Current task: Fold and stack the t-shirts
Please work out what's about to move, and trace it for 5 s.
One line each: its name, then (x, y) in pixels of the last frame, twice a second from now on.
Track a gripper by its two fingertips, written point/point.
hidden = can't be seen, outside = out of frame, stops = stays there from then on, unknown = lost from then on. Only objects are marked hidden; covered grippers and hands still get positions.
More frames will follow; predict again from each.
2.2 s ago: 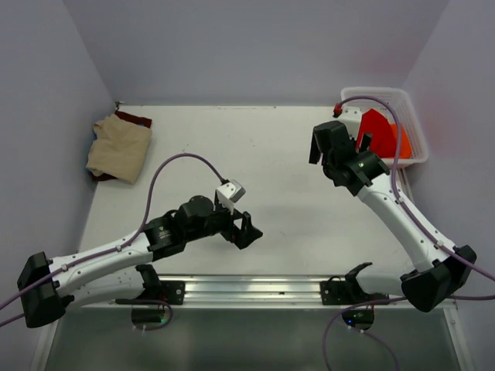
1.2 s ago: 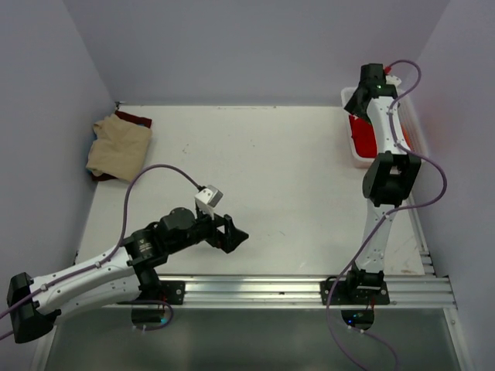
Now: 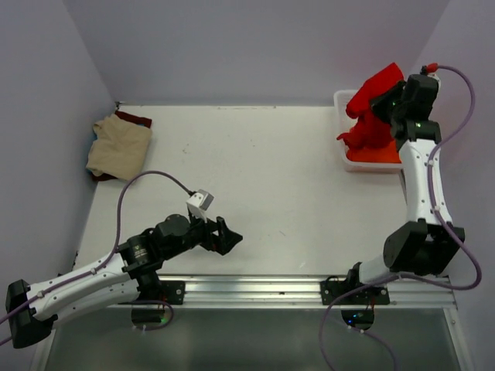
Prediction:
red t-shirt: (372, 111) (293, 147) (253, 199) (269, 208) (271, 207) (273, 206) (271, 207) (247, 213) (216, 218) (213, 218) (210, 217)
robot's left gripper: (222, 225)/(241, 235) (201, 211)/(223, 213) (184, 210)/(208, 207) (219, 228)/(241, 232) (232, 238)/(251, 246) (243, 233)/(254, 238) (248, 229)/(248, 229) (224, 189)/(224, 189) (211, 192)/(211, 192) (197, 180)/(197, 180) (192, 182)/(192, 182)
robot's right gripper: (371, 103)/(373, 104) (268, 134)/(269, 135) (256, 176)/(257, 177) (270, 185)/(272, 185) (271, 182)/(272, 183) (270, 183)/(272, 183) (271, 181)/(273, 181) (277, 181)/(296, 184) (265, 196)/(283, 197) (229, 233)/(238, 230) (208, 221)/(221, 217)

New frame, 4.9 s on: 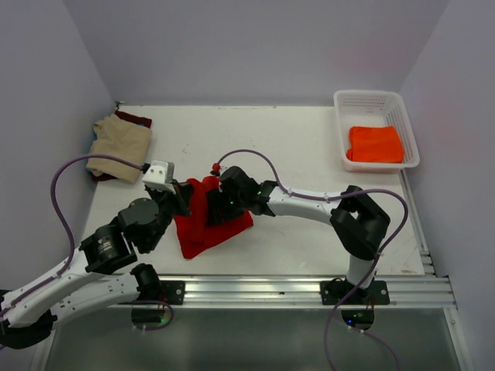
red t-shirt: (210, 217) (209, 218) (216, 217) (227, 210) (232, 212) (236, 224) (236, 220) stops
robot's left gripper: (192, 182)/(192, 182) (187, 183)/(187, 183) (180, 185)/(180, 185) (161, 180)/(161, 180) (161, 179)/(161, 179) (189, 188)/(189, 188) (186, 166)/(207, 163) (182, 175)/(202, 172) (179, 218)/(191, 212) (178, 228)/(187, 223) (175, 222)/(184, 217)
robot's right gripper: (209, 222)/(222, 217) (213, 223)/(218, 222) (249, 200)/(249, 200) (317, 191)/(317, 191) (318, 210)/(318, 210) (311, 214)/(311, 214) (316, 217)/(316, 217) stops

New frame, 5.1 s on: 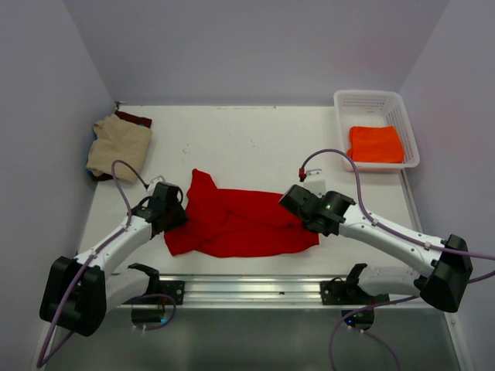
robot's left gripper: (176, 223)/(185, 218) (178, 219)/(184, 216) (177, 219)/(184, 216) (176, 219)/(182, 216) (179, 215)/(179, 215) (179, 207)/(179, 207) (178, 216)/(181, 215) (178, 220)/(182, 218) (181, 219)/(181, 219) (181, 210)/(181, 210) (177, 192)/(177, 192)
robot's right gripper: (315, 218)/(316, 218) (316, 219)/(317, 219) (316, 219)/(317, 219) (317, 219)/(317, 219) (318, 219)/(318, 219) (318, 219)/(318, 219) (318, 220)/(319, 220) (318, 220)/(319, 220) (318, 221)/(319, 220) (318, 221)/(318, 221) (307, 224)/(336, 221)

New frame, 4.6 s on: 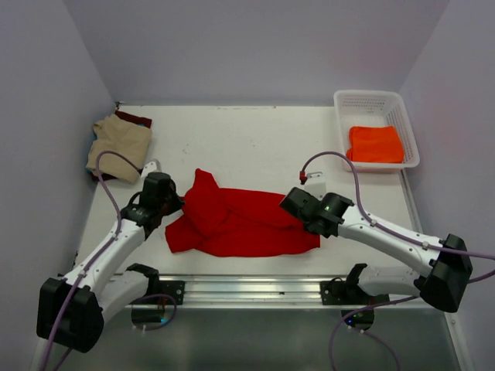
red t-shirt: (237, 220) (237, 219) (225, 211) (224, 208) (223, 205) (214, 203) stops
robot's left gripper: (180, 200)/(180, 200) (172, 170)/(172, 170) (153, 129)/(153, 129) (149, 125)/(149, 125) (141, 124)/(141, 124) (127, 122)/(127, 122) (133, 122)/(133, 122) (137, 127)/(137, 127) stops
robot's right gripper: (317, 221)/(318, 221) (310, 223)/(338, 222) (296, 221)/(323, 220) (279, 217)/(290, 216) (313, 218)/(326, 219) (321, 214)/(338, 216) (293, 191)/(306, 192) (280, 204)/(291, 205) (285, 204)/(296, 205) (288, 204)/(291, 204) (289, 200)/(295, 201)

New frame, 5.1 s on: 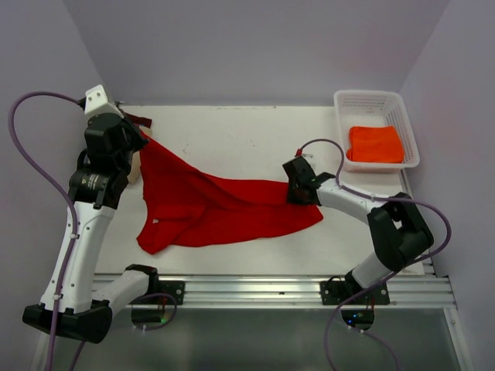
red t-shirt: (212, 202) (212, 202) (212, 202) (212, 202) (212, 202) (215, 201) (224, 176) (226, 151) (223, 131) (220, 112) (218, 154)
robot's left gripper: (136, 127)/(136, 127) (135, 127)/(135, 127) (136, 128)/(136, 128) (136, 128)/(136, 128) (136, 128)/(136, 128) (138, 129)/(138, 129) (141, 108)/(141, 108) (127, 46)/(127, 46) (184, 37)/(184, 37) (148, 67)/(148, 67) (33, 82)/(33, 82)
robot's right gripper: (290, 199)/(296, 200) (292, 199)/(294, 200) (291, 201)/(295, 201) (286, 201)/(290, 201) (288, 201)/(288, 201) (294, 178)/(294, 178) (316, 133)/(316, 133) (368, 73)/(368, 73) (331, 67)/(331, 67) (332, 72)/(332, 72) (401, 77)/(401, 77)

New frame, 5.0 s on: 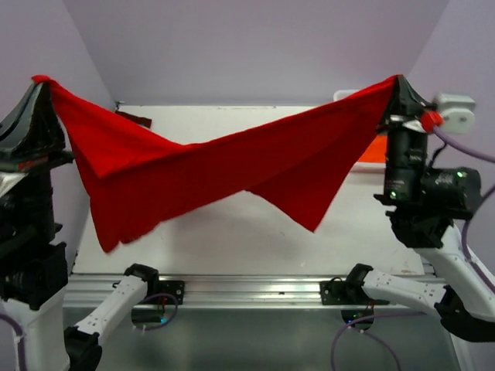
red t-shirt: (217, 161) (249, 211) (250, 198) (248, 195) (250, 197) (253, 202) (256, 207) stops
robot's left gripper: (42, 76)/(42, 76) (152, 111)/(152, 111) (167, 116)/(167, 116) (170, 107)/(170, 107) (172, 115)/(172, 115) (168, 131)/(168, 131) (177, 175)/(177, 175) (171, 182)/(171, 182) (175, 192)/(175, 192) (166, 197)/(188, 187) (191, 190)/(191, 190)
robot's right gripper: (395, 73)/(395, 73) (316, 112)/(316, 112) (322, 127)/(322, 127) (321, 119)/(321, 119) (323, 126)/(323, 126) (326, 138)/(326, 138) (328, 143)/(328, 143) (330, 153)/(330, 153) (330, 155)/(330, 155) (318, 150)/(340, 150) (310, 156)/(310, 156)

